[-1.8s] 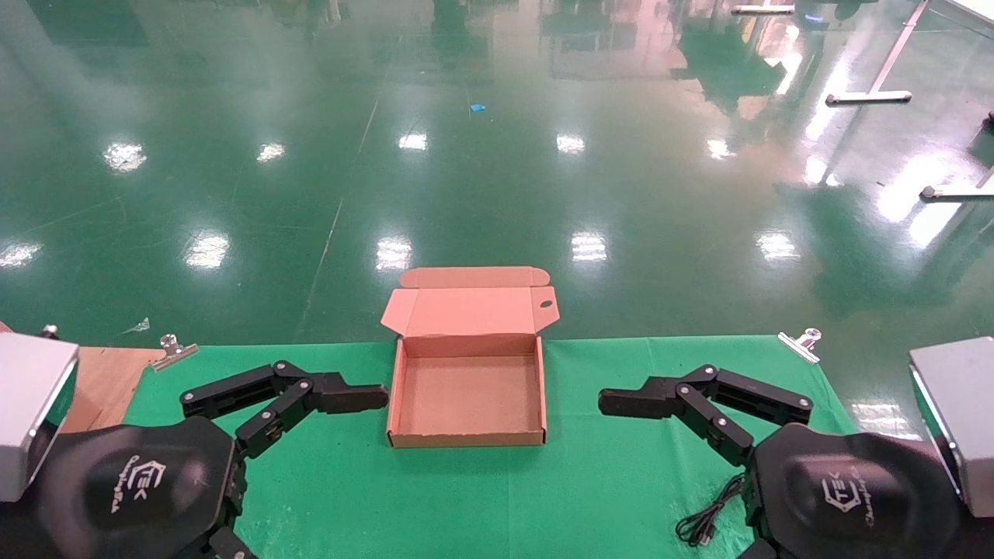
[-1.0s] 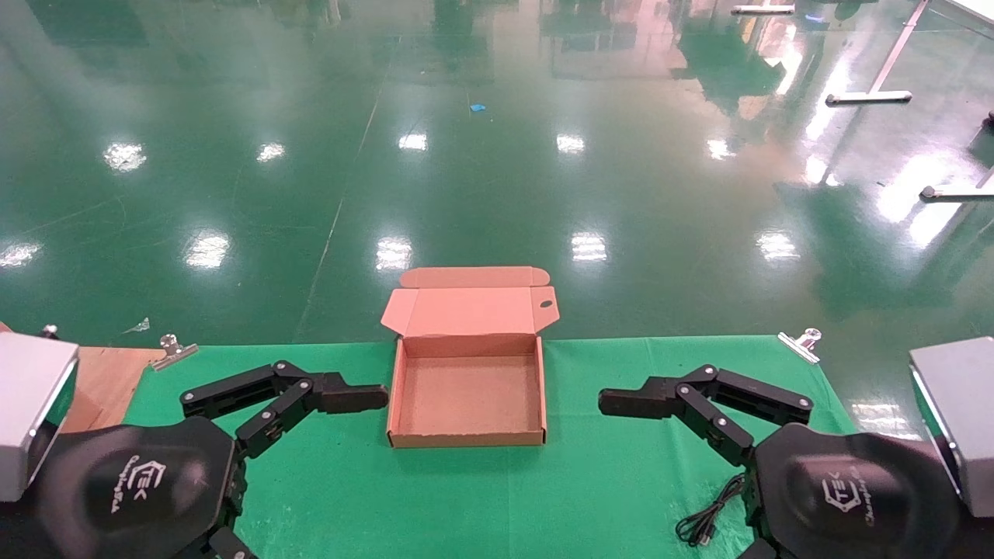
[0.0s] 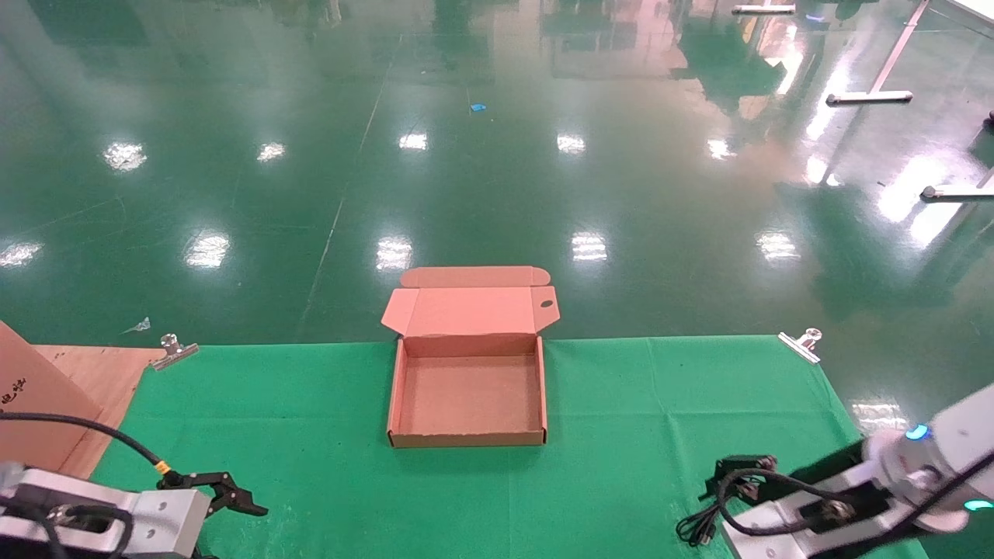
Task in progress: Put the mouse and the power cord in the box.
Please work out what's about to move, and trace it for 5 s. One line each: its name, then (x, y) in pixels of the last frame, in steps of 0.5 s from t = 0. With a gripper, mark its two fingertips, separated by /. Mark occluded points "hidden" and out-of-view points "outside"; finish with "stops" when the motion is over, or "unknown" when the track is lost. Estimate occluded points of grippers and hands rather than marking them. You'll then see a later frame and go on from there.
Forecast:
black wired mouse: (806, 531) (806, 531) (806, 531) (806, 531) (806, 531) (806, 531) (806, 531) (806, 531) (740, 484) (604, 361) (563, 328)
bundled black power cord: hidden hidden hidden hidden hidden hidden hidden hidden (241, 540) (297, 378) (358, 337)
robot's left gripper: outside/(276, 522) outside/(245, 527) outside/(236, 509) outside/(232, 520) outside/(236, 539) outside/(230, 546) outside outside (235, 556)/(238, 551) (295, 387)/(297, 384) (358, 301)/(359, 298)
robot's right gripper: outside/(704, 520) (725, 552)/(687, 489) (726, 550)/(690, 490) (724, 554)/(689, 494) (729, 555)/(694, 494) (726, 536)/(697, 482) (716, 521)/(697, 483) (715, 512)/(708, 497) (692, 468)/(690, 463) (607, 346)/(605, 341) (524, 270)/(523, 266)

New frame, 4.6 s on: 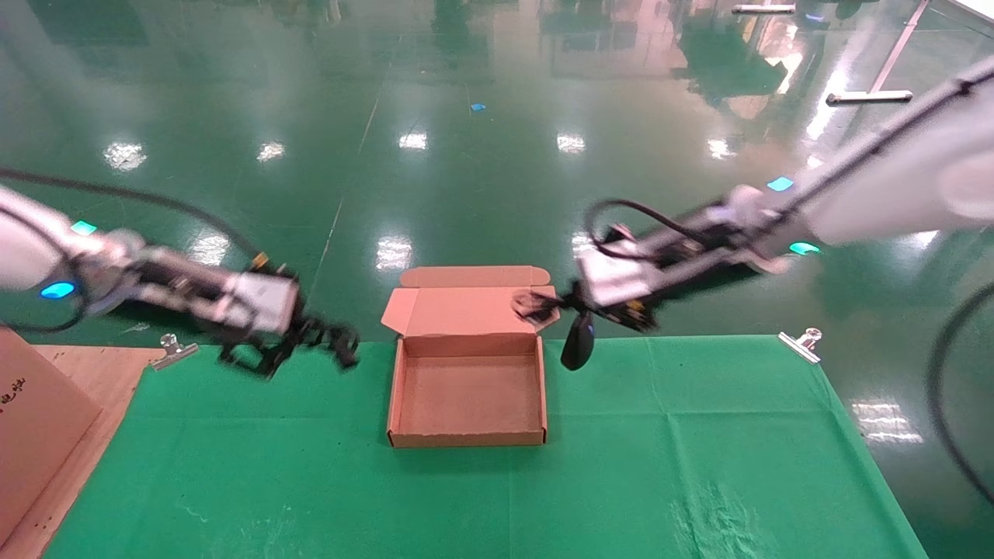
black wired mouse: (575, 334) (560, 326) (546, 318) (537, 323) (531, 337) (525, 350) (495, 339) (479, 339) (491, 363) (504, 388) (506, 392)
bundled black power cord: (311, 337) (370, 337) (428, 337) (454, 343) (456, 353) (459, 363) (464, 367) stops
robot's left gripper: (311, 355)/(312, 352) (365, 301)/(366, 298) (427, 310)/(427, 308) (456, 328)/(456, 325) (453, 325)/(454, 317) (452, 329)/(455, 300) (416, 324)/(418, 275) (371, 343)/(373, 283) (366, 344)/(368, 283) (373, 344)/(373, 283) (402, 350)/(391, 284)
robot's right gripper: (585, 324)/(583, 319) (519, 268)/(518, 263) (532, 291)/(531, 286) (556, 334)/(554, 329) (550, 346)/(549, 341) (540, 352)/(538, 347) (507, 336)/(506, 331) (490, 333)/(489, 328) (485, 356)/(484, 350) (487, 366)/(483, 347) (476, 412)/(478, 366)

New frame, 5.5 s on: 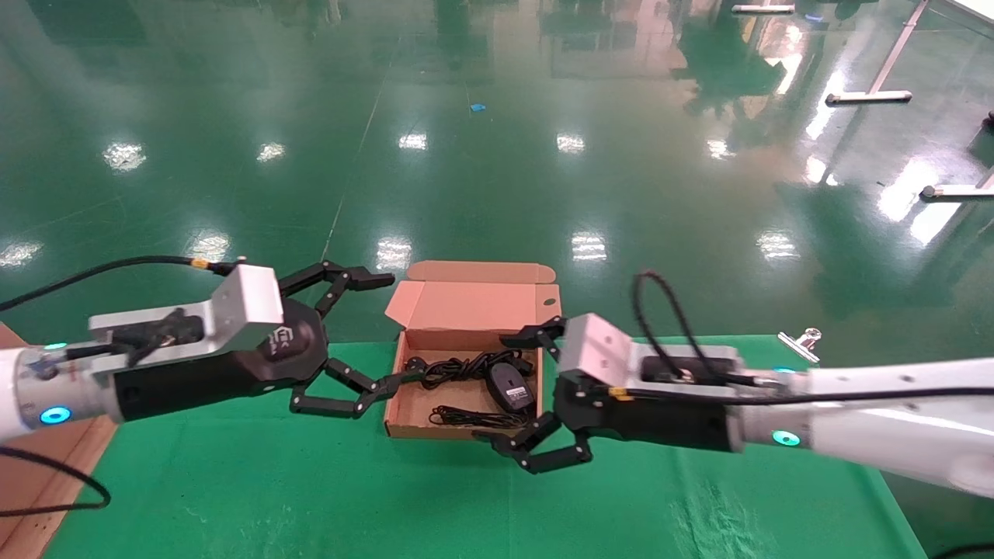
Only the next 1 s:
robot's left gripper: (415, 362)/(396, 288) (408, 405)/(389, 314) (382, 524)/(380, 391)
robot's right gripper: (484, 441)/(499, 370) (527, 473)/(545, 382) outside/(609, 436)

